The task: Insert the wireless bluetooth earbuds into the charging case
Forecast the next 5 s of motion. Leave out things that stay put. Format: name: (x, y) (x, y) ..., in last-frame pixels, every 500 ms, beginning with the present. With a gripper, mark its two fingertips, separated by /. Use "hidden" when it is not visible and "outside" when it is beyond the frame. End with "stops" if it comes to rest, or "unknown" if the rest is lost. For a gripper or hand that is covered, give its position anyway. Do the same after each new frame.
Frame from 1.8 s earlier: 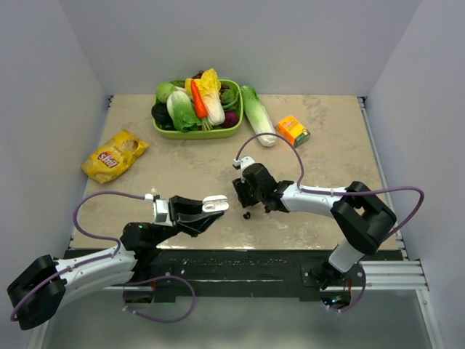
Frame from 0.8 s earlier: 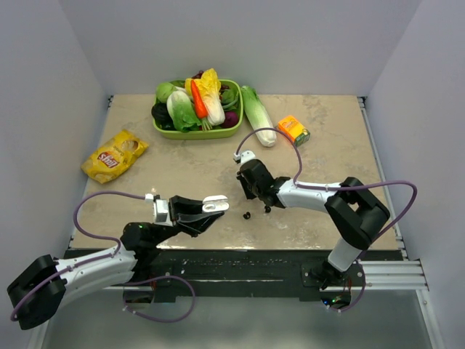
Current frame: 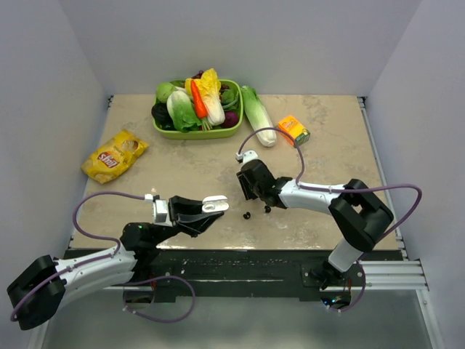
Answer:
white charging case: (215, 204) (216, 204) (216, 205) (216, 205) (217, 205) (217, 205) (220, 204) (226, 204) (232, 199) (240, 191) (246, 183)
white earbud: hidden (248, 188) (248, 188) (247, 188) (246, 190) (248, 192) (257, 187) (267, 179) (267, 179) (258, 183) (251, 182)
robot's left gripper: (221, 203)/(223, 211) (221, 203)/(223, 211) (222, 204)/(224, 212) (221, 204)/(223, 212) (222, 204)/(224, 212) (222, 204)/(224, 212) (224, 203)/(227, 211) (229, 204)/(232, 210) (238, 193)/(241, 199) (246, 192)/(248, 198) (251, 185)/(253, 191)
robot's right gripper: (246, 189)/(253, 186) (252, 183)/(261, 180) (249, 186)/(258, 183) (248, 186)/(256, 183) (245, 187)/(249, 185) (248, 189)/(248, 189) (261, 180)/(261, 180) (271, 174)/(271, 174) (266, 177)/(266, 177) (258, 180)/(258, 180) (254, 178)/(254, 178)

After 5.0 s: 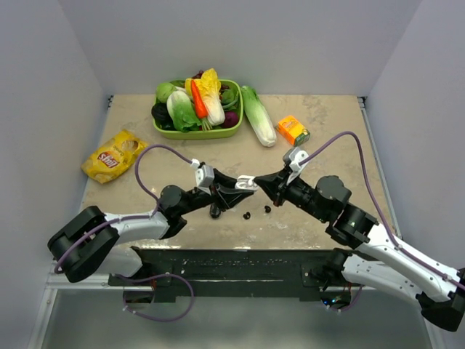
white charging case: (246, 183) (247, 181) (248, 179) (248, 177) (248, 176) stops
robot's left gripper: (251, 184)/(253, 191) (253, 182)/(255, 189) (253, 179)/(254, 187) (252, 177)/(254, 185) (253, 177)/(254, 184) (253, 177)/(254, 184) (252, 176)/(254, 183) (251, 175)/(253, 182) (251, 174)/(253, 181) (251, 174)/(253, 181) (249, 178)/(251, 185)
robot's right gripper: (254, 178)/(254, 178) (256, 175)/(256, 175) (258, 175)/(258, 175) (258, 175)/(258, 175) (257, 173)/(257, 173) (256, 172)/(256, 172) (253, 174)/(257, 170) (251, 174)/(254, 171) (249, 175)/(255, 169) (251, 174)/(253, 172) (249, 176)/(257, 170)

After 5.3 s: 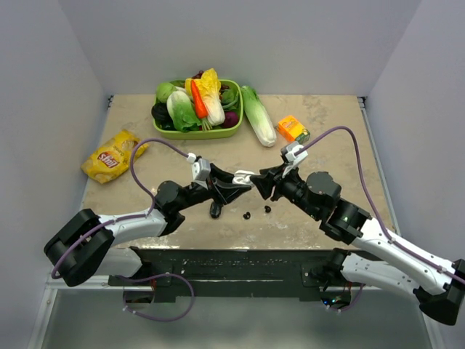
white charging case: (244, 178) (243, 176) (241, 175) (232, 178) (219, 184) (218, 193) (224, 201) (226, 204) stops
white earbud: (248, 179) (251, 181) (250, 184) (265, 213) (292, 258) (294, 270) (295, 270) hidden hidden hidden hidden
robot's left gripper: (248, 179)/(250, 186) (247, 176)/(250, 183) (247, 176)/(249, 183) (236, 183)/(240, 188) (220, 183)/(225, 187) (221, 198)/(226, 202) (226, 201)/(230, 206) (229, 206)/(233, 211) stops
robot's right gripper: (250, 178)/(259, 172) (255, 180)/(264, 174) (251, 182)/(260, 176) (255, 183)/(265, 177) (264, 186)/(274, 183) (269, 201)/(278, 199) (278, 245)/(287, 243) (279, 267)/(289, 265) (279, 268)/(289, 266) (279, 264)/(291, 266) (283, 274)/(296, 275)

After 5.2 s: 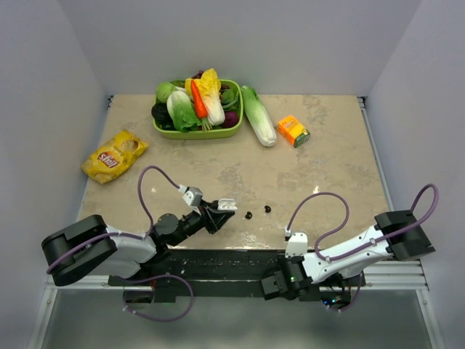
white charging case: (227, 205) (227, 205) (227, 205) (225, 201) (222, 197) (213, 193) (207, 190) (208, 191) (206, 191) (209, 191) (211, 192)
robot's left gripper: (230, 207)/(234, 211) (230, 207)/(234, 211) (230, 207)/(234, 211) (230, 207)/(234, 211) (225, 197)/(229, 201) (217, 190)/(221, 195) (212, 189)/(215, 195) (213, 190)/(216, 195) (211, 190)/(214, 196) (215, 191)/(219, 196) (217, 191)/(220, 197)
robot's right gripper: (285, 276)/(297, 276) (292, 276)/(297, 276) (293, 276)/(293, 276) (274, 265)/(274, 265) (266, 211)/(266, 211) (257, 197)/(257, 197) (243, 197)/(253, 197) (250, 186)/(253, 186) (262, 191)/(262, 191) (251, 200)/(259, 198) (248, 202)/(256, 198)

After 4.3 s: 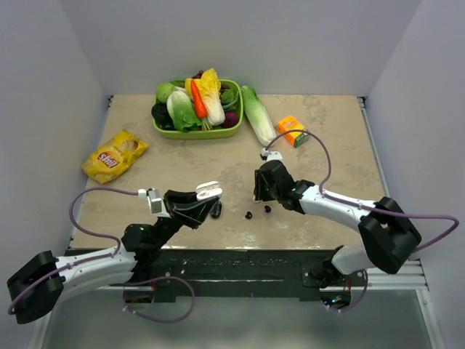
white earbud: (256, 199) hidden hidden hidden hidden hidden hidden hidden (247, 200) hidden hidden
robot's right gripper: (254, 192)/(262, 191) (249, 203)/(256, 200) (247, 198)/(255, 195) (251, 196)/(256, 194) (252, 195)/(258, 193) (255, 194)/(257, 194) (254, 194)/(256, 193) (252, 191)/(252, 191) (242, 191)/(250, 189) (234, 198)/(244, 195) (235, 199)/(244, 196)

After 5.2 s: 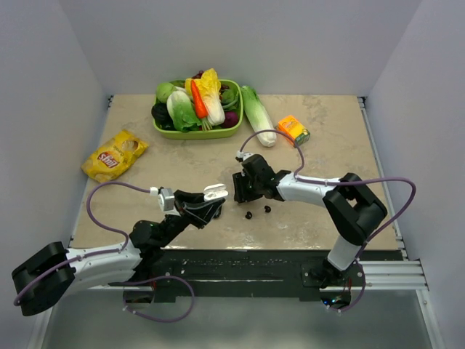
white charging case: (216, 193) (216, 193) (217, 193) (217, 193) (218, 194) (219, 194) (220, 195) (220, 196) (221, 196) (221, 197) (217, 202)
robot's left gripper: (220, 193)/(224, 198) (221, 193)/(225, 198) (221, 193)/(225, 199) (221, 193)/(225, 199) (222, 194)/(225, 199) (223, 195)/(227, 200) (224, 195)/(227, 200) (224, 196)/(228, 201) (225, 196)/(229, 202) (225, 197)/(229, 202) (224, 206)/(226, 214)
robot's right gripper: (236, 198)/(245, 196) (239, 199)/(249, 196) (240, 198)/(249, 195) (241, 198)/(251, 195) (248, 197)/(254, 195) (251, 195)/(257, 194) (255, 195)/(260, 194) (256, 194)/(260, 193) (256, 195)/(259, 194) (258, 190)/(259, 190) (258, 199)/(258, 199)

